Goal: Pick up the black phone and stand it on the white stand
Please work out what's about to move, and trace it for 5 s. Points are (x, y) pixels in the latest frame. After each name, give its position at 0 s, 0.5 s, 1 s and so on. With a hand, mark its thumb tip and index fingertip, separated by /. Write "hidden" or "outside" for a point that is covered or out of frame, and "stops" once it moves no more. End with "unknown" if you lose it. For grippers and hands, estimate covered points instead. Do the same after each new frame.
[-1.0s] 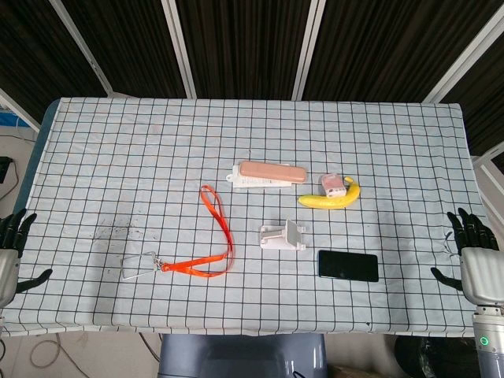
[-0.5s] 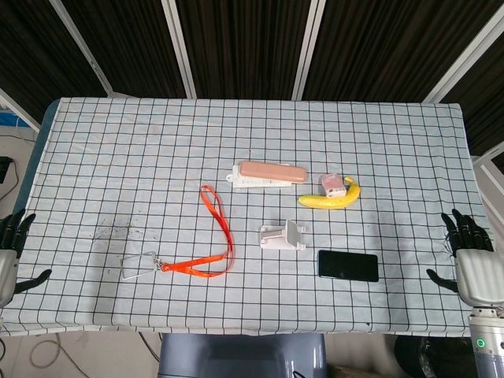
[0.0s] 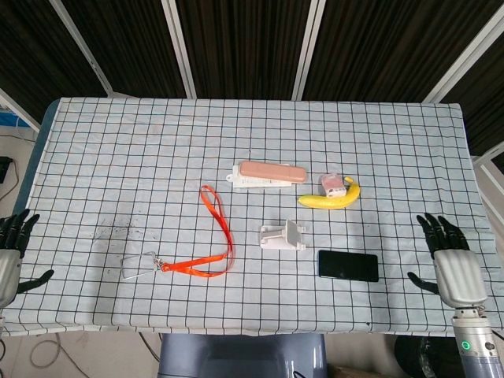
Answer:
black phone: (348, 266) (348, 266) (348, 266) (348, 266) (348, 266) (348, 266) (348, 266) (348, 266) (346, 266) (349, 251) (356, 232)
right hand: (408, 273)/(417, 216) (361, 281)/(357, 234) (353, 283)/(350, 240) (353, 283)/(349, 243) (348, 283)/(346, 245) (344, 282)/(342, 246) (344, 281)/(344, 250) (343, 280)/(344, 251) (341, 280)/(344, 252) (343, 266)/(348, 239) (349, 249)/(358, 225)

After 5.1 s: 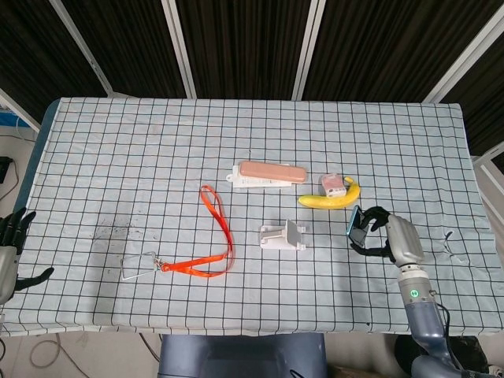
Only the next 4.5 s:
black phone: (358, 228) (349, 224) (324, 219) (309, 219) (298, 222) (295, 225) (294, 226) (292, 227) (287, 230) (288, 230)
right hand: (351, 244)/(361, 222) (341, 242)/(352, 220) (321, 238)/(328, 217) (307, 238)/(314, 216) (298, 241)/(303, 218) (295, 243)/(299, 221) (294, 243)/(298, 221) (295, 245)/(299, 213) (297, 249)/(301, 194) (302, 252)/(306, 198)

